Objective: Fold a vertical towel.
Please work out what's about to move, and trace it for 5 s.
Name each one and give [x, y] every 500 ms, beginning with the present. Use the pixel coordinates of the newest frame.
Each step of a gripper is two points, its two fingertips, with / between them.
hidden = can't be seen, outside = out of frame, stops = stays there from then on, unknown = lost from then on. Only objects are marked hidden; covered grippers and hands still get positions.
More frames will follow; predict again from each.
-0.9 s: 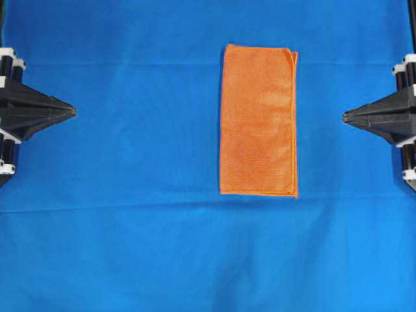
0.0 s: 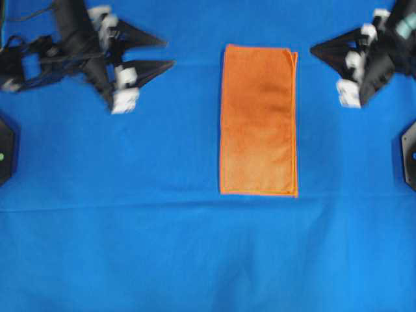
orange towel: [259, 121] [259, 121] [259, 121] [258, 119] [258, 118] [257, 116] [257, 129] [257, 142] [257, 153] stops
robot's left gripper: [165, 40]/[174, 67] [206, 30]/[222, 62] [224, 37]/[239, 67] [234, 57]/[236, 62] [234, 56]/[236, 61] [231, 52]/[233, 57] [231, 82]/[232, 87] [227, 140]/[228, 145] [230, 161]/[230, 167] [232, 154]/[231, 179] [221, 184]/[217, 209]
robot's right gripper: [307, 60]/[316, 42] [289, 58]/[311, 32] [280, 61]/[302, 38] [286, 56]/[293, 48] [285, 54]/[292, 46] [290, 41]/[297, 32] [288, 74]/[294, 64] [291, 135]/[293, 124] [292, 156]/[294, 145] [289, 167]/[294, 140] [295, 191]/[296, 157]

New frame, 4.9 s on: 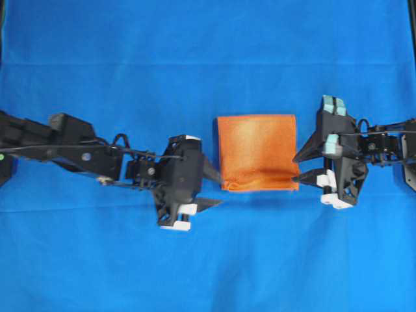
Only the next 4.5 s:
robot's left gripper: [223, 180]/[220, 206] [199, 176]/[193, 206] [148, 141]/[142, 175] [69, 127]/[62, 161] [49, 130]/[42, 161] stops
robot's right gripper: [294, 188]/[296, 154] [310, 188]/[306, 148] [353, 150]/[350, 103] [375, 134]/[376, 91] [370, 135]/[371, 93] stops

